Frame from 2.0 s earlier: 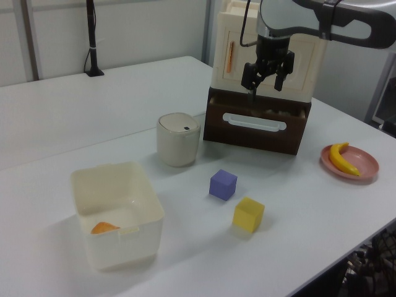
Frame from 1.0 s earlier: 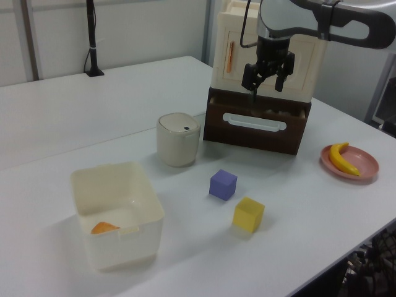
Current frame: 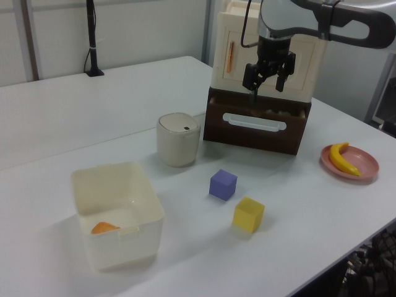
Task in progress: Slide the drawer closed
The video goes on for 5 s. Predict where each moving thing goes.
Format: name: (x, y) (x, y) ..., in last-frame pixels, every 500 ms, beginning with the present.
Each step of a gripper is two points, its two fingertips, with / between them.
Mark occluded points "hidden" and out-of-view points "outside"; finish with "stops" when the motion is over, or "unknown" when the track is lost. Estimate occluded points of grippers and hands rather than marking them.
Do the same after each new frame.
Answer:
gripper: (278, 91)/(254, 100) (278, 92)/(254, 102) (279, 92)/(256, 102) (279, 96)/(258, 108) (280, 97)/(258, 108) (270, 104)/(264, 107) (262, 100)/(262, 100) (256, 113)/(256, 113) (259, 124)/(259, 124) stops

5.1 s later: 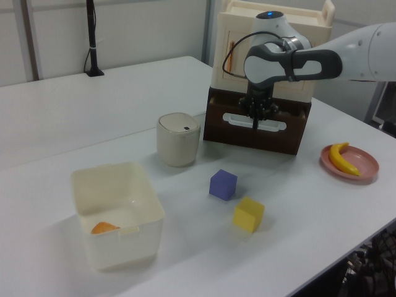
brown drawer with white handle: (257, 118) (257, 118) (257, 117) (258, 116) (259, 113) (259, 111) (259, 110) stops
gripper: (256, 128)/(256, 127) (254, 131)/(254, 131) (256, 129)/(255, 129) (258, 127)/(258, 127) (264, 124)/(264, 124) (268, 122)/(268, 122) (270, 121)/(270, 121) (273, 121)/(273, 121) (275, 119)/(275, 119) stops

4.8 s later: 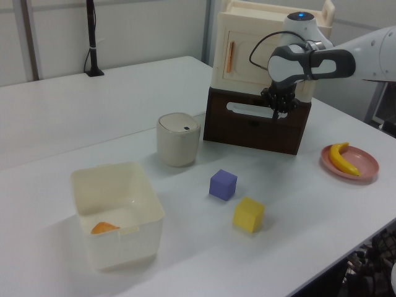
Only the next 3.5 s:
gripper: (276, 118)/(276, 118) (275, 119)/(275, 119) (246, 114)/(246, 114) (244, 108)/(224, 104) (255, 105)/(229, 112) (266, 105)/(247, 117) (267, 105)/(246, 117) (264, 100)/(241, 110)

